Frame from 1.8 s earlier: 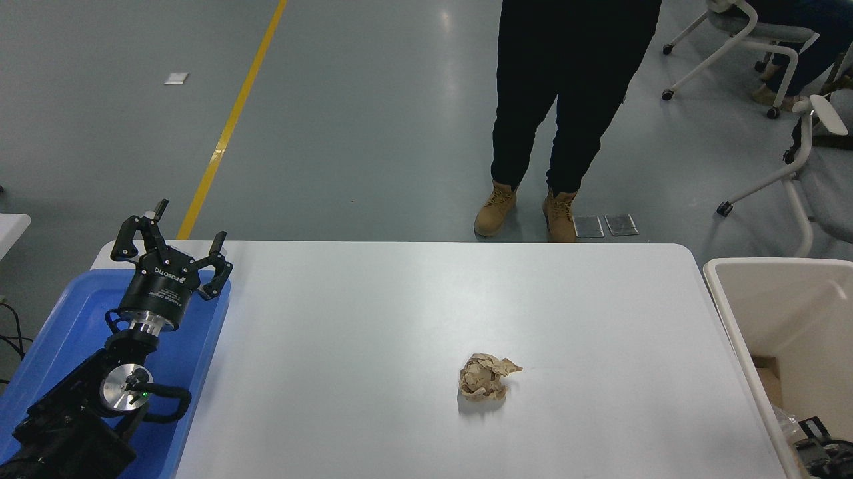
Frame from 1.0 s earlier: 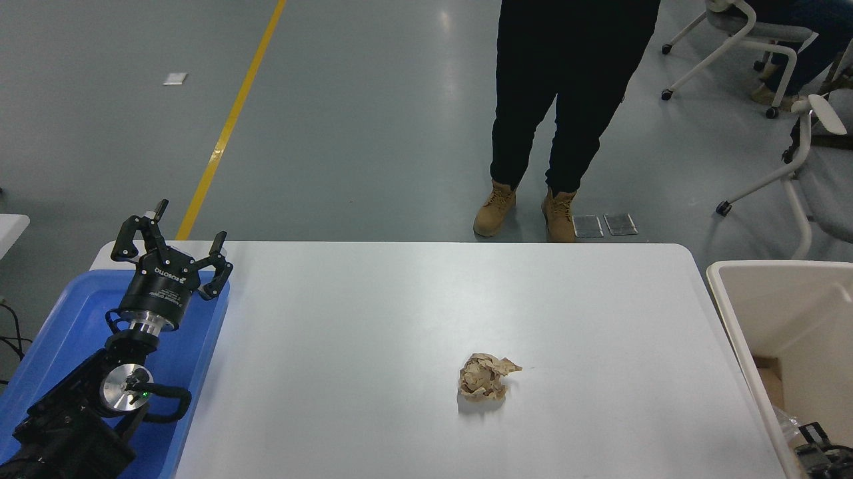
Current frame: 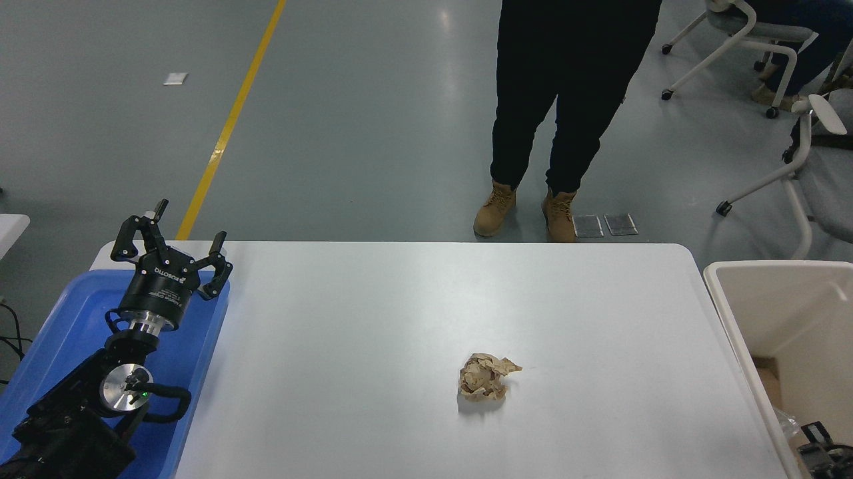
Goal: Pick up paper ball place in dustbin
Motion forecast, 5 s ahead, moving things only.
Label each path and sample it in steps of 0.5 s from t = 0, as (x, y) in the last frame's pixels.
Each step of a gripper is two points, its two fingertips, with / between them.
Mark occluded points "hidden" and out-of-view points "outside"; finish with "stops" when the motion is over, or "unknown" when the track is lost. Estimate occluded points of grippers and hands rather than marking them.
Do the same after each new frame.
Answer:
robot's right gripper: (837, 467)/(837, 467) (834, 377)/outside (808, 250)/(833, 300) (665, 170)/(695, 214) (580, 181)/(629, 213) (565, 233)/(630, 256) (523, 275)/(587, 289) (472, 336)/(528, 350) (463, 348)/(512, 368) (461, 361)/(506, 386) (483, 376)/(485, 378)

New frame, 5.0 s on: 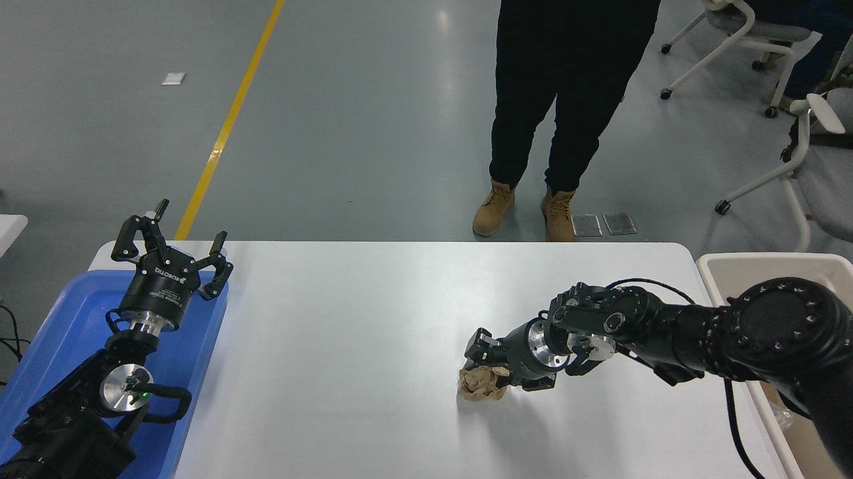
crumpled brown paper ball: (484, 381) (485, 362) (520, 270) (550, 199) (608, 153) (744, 141) (848, 174) hidden (836, 357) hidden hidden
robot's right gripper: (484, 377)/(485, 377) (488, 351)/(488, 351) (527, 252)/(527, 252) (548, 187)/(548, 187) (600, 141)/(600, 141) (772, 113)/(772, 113) outside outside outside outside (840, 299)/outside

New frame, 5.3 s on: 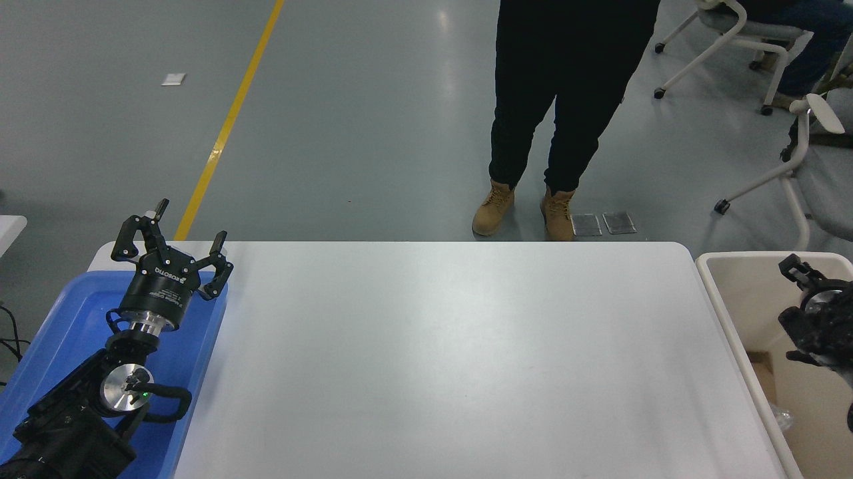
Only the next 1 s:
robot's right gripper: (813, 275)/outside (749, 233)/(796, 271) (658, 212)/(717, 240)

